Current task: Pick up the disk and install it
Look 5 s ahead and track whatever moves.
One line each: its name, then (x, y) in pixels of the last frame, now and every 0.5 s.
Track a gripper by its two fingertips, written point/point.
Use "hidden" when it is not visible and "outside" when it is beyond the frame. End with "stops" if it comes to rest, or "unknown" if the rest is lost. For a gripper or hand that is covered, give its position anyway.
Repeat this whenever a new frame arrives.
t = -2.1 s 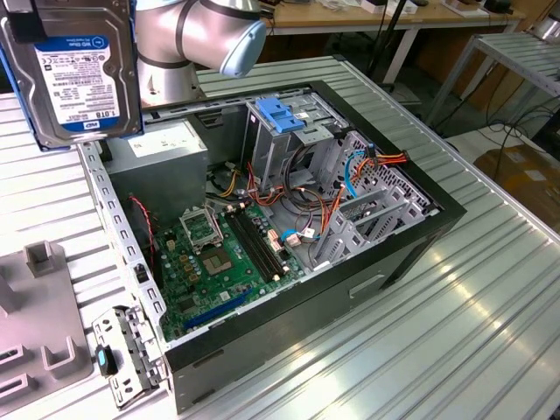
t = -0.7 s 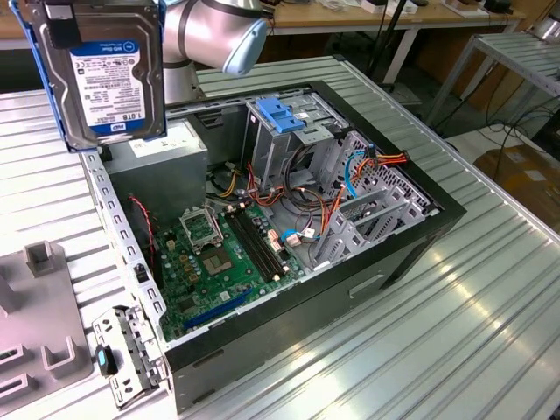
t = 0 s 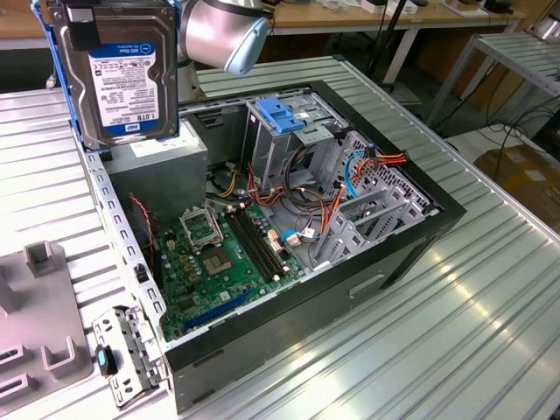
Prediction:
hard disk in blue caddy: (116, 74) (128, 75) (138, 77) (148, 80) (157, 83) (166, 87) (177, 88) (188, 90) (198, 92) stops
gripper: (88, 38)/(94, 52) (102, 40)/(109, 54) (113, 42)/(120, 56) (123, 46)/(131, 60) (132, 50)/(141, 64) (141, 53)/(150, 68) (152, 55)/(161, 69) (163, 55)/(173, 69) (175, 57)/(185, 71) stops

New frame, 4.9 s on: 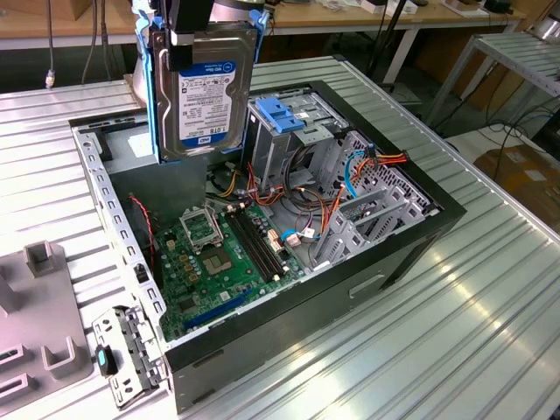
hard disk in blue caddy: (200, 92) (200, 92) (220, 97) (237, 103) (241, 107) (243, 110) (244, 112) (246, 115) (248, 119) (253, 125) (257, 131)
gripper: (176, 57)/(185, 71) (176, 57)/(186, 71) (206, 66)/(217, 79) (215, 70)/(227, 84) (219, 74)/(231, 88) (221, 76)/(232, 91) (222, 80)/(234, 94) (224, 82)/(236, 97) (225, 84)/(237, 99) (226, 87)/(238, 101) (229, 90)/(242, 105)

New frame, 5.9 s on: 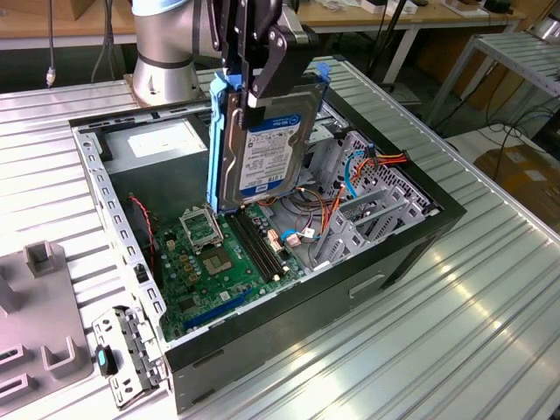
hard disk in blue caddy: (264, 143) (284, 140) (304, 137) (311, 141) (322, 147) (336, 155) (349, 151) (363, 149) (373, 147) (382, 144) (384, 147)
gripper: (245, 111)/(258, 127) (269, 109)/(282, 124) (287, 106)/(301, 121) (297, 111)/(311, 125) (306, 118)/(321, 133) (321, 123)/(337, 137) (339, 120)/(355, 134) (351, 118)/(367, 132) (363, 115)/(379, 129) (371, 114)/(387, 127) (375, 114)/(391, 126)

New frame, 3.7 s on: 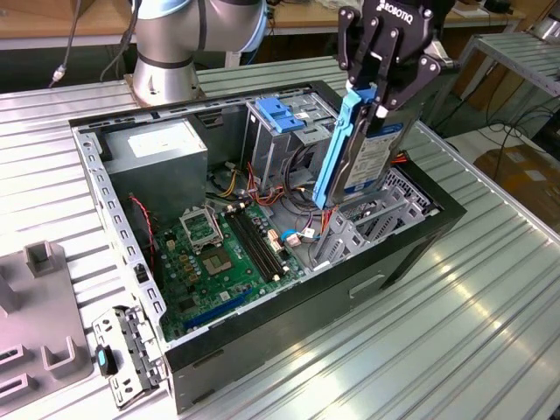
hard disk in blue caddy: (368, 148) (377, 146) (383, 145) (385, 147) (388, 150) (390, 152) (392, 154) (393, 156) stops
gripper: (357, 117)/(373, 130) (367, 115)/(383, 128) (373, 114)/(389, 127) (375, 114)/(391, 127) (379, 118)/(395, 132) (382, 121)/(398, 134) (384, 121)/(400, 135) (386, 123)/(402, 137) (386, 126)/(402, 140) stops

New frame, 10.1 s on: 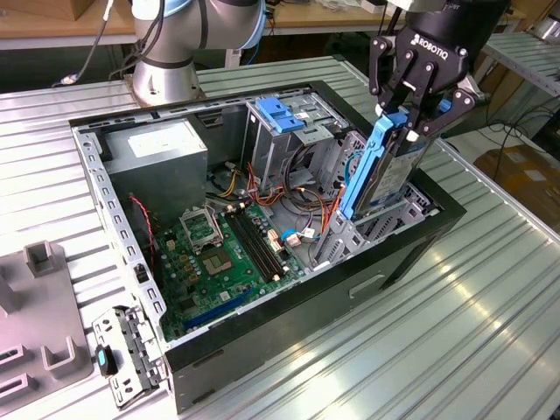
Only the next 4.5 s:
hard disk in blue caddy: (391, 167) (389, 171) (388, 175) (387, 179) (386, 182) (384, 186) (383, 189) (382, 192) (381, 194) (379, 197)
gripper: (383, 136)/(399, 150) (382, 141)/(398, 154) (381, 144)/(397, 158) (380, 147)/(396, 161) (379, 152)/(395, 165) (379, 155)/(394, 169) (378, 158)/(393, 172) (377, 162)/(392, 176) (377, 165)/(392, 178) (376, 167)/(391, 181)

